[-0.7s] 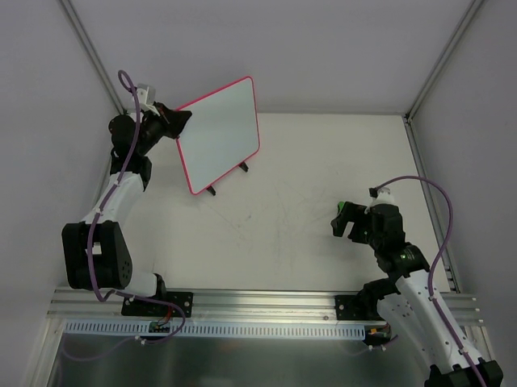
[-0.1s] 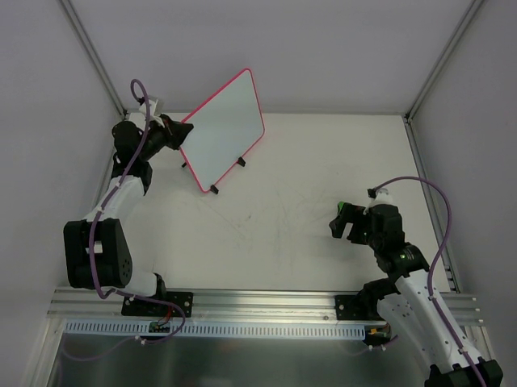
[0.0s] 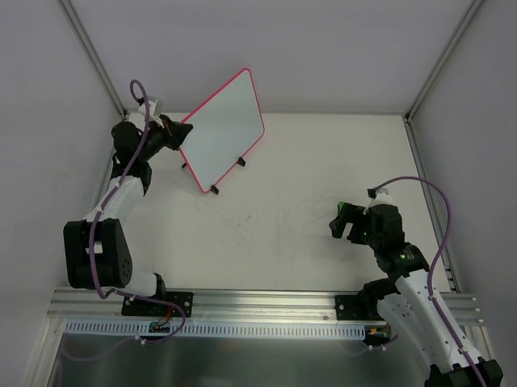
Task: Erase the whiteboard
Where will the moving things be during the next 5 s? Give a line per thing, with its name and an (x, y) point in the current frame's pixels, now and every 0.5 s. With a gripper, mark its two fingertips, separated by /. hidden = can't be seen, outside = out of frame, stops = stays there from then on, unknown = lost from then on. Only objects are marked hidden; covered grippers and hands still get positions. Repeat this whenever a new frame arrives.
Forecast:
pink-framed whiteboard: (222, 131) (215, 133) (208, 135) (204, 138) (202, 139) (201, 140) (198, 141) (195, 142) (195, 143) stops
robot's left gripper: (188, 124)/(189, 125) (183, 129)/(184, 129) (175, 138)/(176, 138) (174, 142)/(175, 142) (172, 141)/(173, 142) (170, 144)/(172, 144) (165, 142)/(169, 143) (159, 152)/(167, 152) (160, 153)/(167, 154) (165, 155)/(170, 156) (164, 159)/(169, 159)

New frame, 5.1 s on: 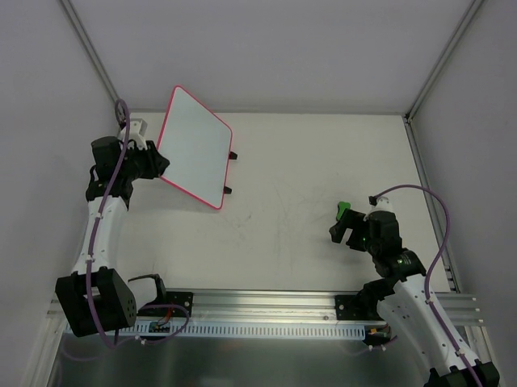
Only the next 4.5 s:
robot's left gripper: (162, 160)/(168, 160) (158, 168)/(170, 170) (153, 167)/(173, 169) (152, 166)/(178, 170) (148, 166)/(176, 169) (146, 164)/(174, 167) (138, 164)/(167, 166) (115, 139)/(151, 139) (77, 127)/(128, 133) (66, 139)/(119, 144)
robot's right gripper: (331, 229)/(356, 235) (331, 229)/(355, 235) (330, 230)/(354, 236) (330, 230)/(354, 236) (330, 231)/(354, 237) (330, 231)/(354, 236) (330, 230)/(355, 236) (365, 187)/(398, 192) (436, 159)/(486, 165) (460, 167)/(515, 175)

